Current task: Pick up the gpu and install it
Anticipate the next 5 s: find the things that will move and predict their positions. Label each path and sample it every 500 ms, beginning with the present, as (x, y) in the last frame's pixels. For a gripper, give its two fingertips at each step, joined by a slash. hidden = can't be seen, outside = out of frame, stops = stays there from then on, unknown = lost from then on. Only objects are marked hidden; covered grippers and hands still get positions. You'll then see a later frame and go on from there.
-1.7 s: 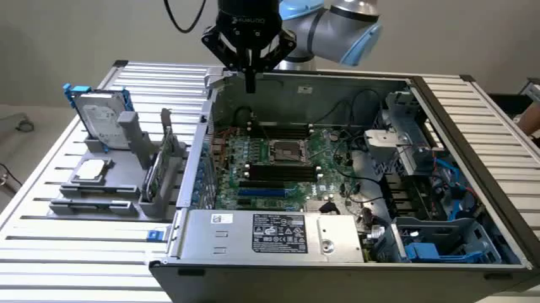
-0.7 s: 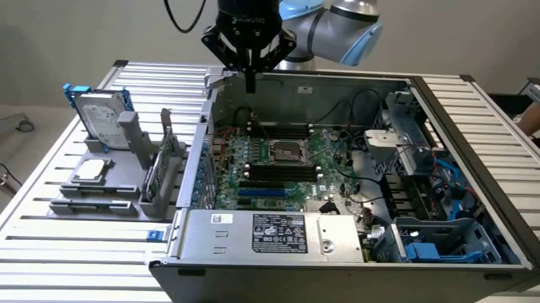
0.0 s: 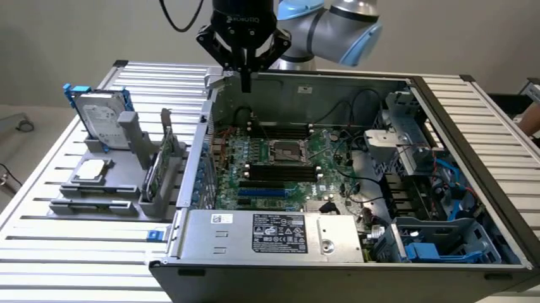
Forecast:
gripper: (247, 88)/(246, 88) (233, 85)/(232, 85) (219, 83)/(219, 83) (205, 84)/(205, 84) (192, 87)/(191, 87) (178, 89)/(177, 89) (164, 91)/(164, 91) (157, 93)/(156, 93) (152, 99)/(152, 99) (149, 108)/(149, 108) (149, 114)/(149, 114)

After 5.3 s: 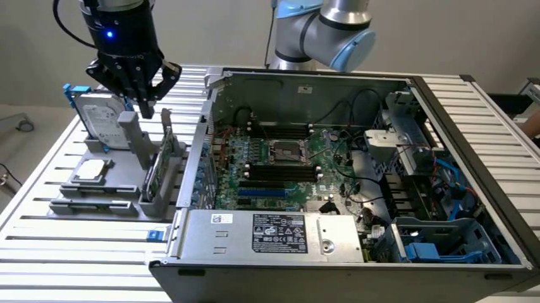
gripper: (149, 115)/(149, 115) (147, 118)/(146, 118) (151, 119)/(139, 119) (153, 123)/(137, 123) (153, 130)/(136, 130) (153, 136)/(137, 135) (154, 140)/(138, 140) (156, 144)/(140, 144) (157, 148)/(141, 148) (161, 151)/(140, 151) (162, 154)/(142, 154)

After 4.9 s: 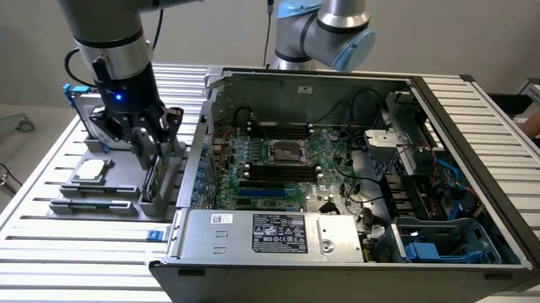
gripper: (162, 154)/(142, 154) (163, 157)/(143, 157) (165, 160)/(145, 160) (166, 160)/(147, 160) (165, 161)/(146, 160) stops

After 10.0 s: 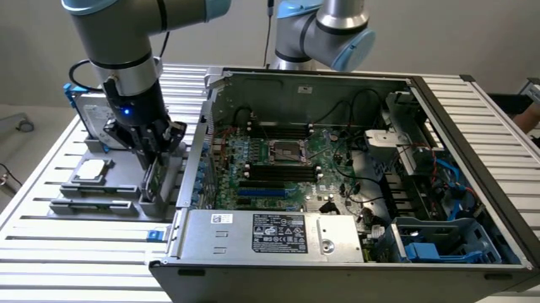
green graphics card: (157, 164) (154, 157) (151, 151) (149, 143) (146, 135) (148, 126) (153, 117) (159, 107) (164, 98) (172, 93) (184, 93)
gripper: (162, 162)/(153, 161) (159, 154)/(150, 153) (156, 145)/(147, 145) (153, 136)/(143, 136) (151, 127)/(141, 126) (152, 117)/(141, 116) (156, 107)/(145, 106) (162, 97)/(150, 96) (169, 86)/(157, 85) (176, 78)/(164, 77) (187, 79)/(175, 78)

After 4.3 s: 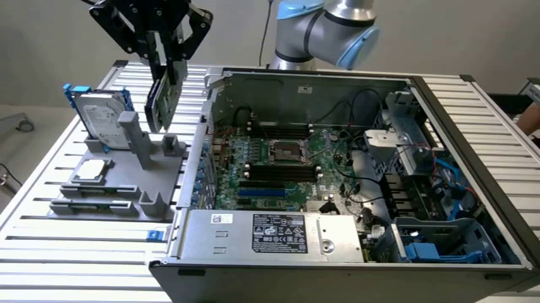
green graphics card: (167, 93) (179, 93) (191, 94) (203, 94) (219, 95) (237, 97) (256, 99) (273, 101) (285, 103) (289, 104) (289, 104)
gripper: (173, 80)/(161, 79) (182, 78)/(170, 77) (197, 80)/(184, 79) (213, 81)/(200, 80) (229, 82)/(217, 81) (245, 83)/(233, 82) (262, 85)/(250, 84) (278, 88)/(266, 87) (290, 91)/(279, 90) stops

